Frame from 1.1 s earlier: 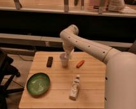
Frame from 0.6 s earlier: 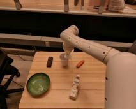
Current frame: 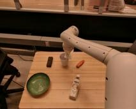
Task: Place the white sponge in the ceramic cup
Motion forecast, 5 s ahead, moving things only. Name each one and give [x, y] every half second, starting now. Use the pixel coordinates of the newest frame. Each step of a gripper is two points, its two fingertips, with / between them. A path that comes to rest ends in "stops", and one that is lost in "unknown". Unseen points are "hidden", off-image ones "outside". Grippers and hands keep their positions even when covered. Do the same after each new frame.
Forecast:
robot's right gripper: [69, 54]/[68, 53] [68, 54]/[68, 53] [68, 54]/[67, 53] [68, 54]/[67, 53] [68, 54]/[67, 53] [68, 54]/[67, 53] [68, 54]/[66, 52] [68, 53]/[66, 52] [68, 53]/[66, 52] [68, 53]/[65, 51] [68, 53]/[65, 51]

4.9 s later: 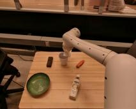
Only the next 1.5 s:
white sponge: [67, 54] [67, 54] [68, 55] [69, 57]
robot's right gripper: [68, 53]/[65, 51] [69, 54]/[64, 50] [70, 54]/[63, 50] [71, 54]/[62, 49]

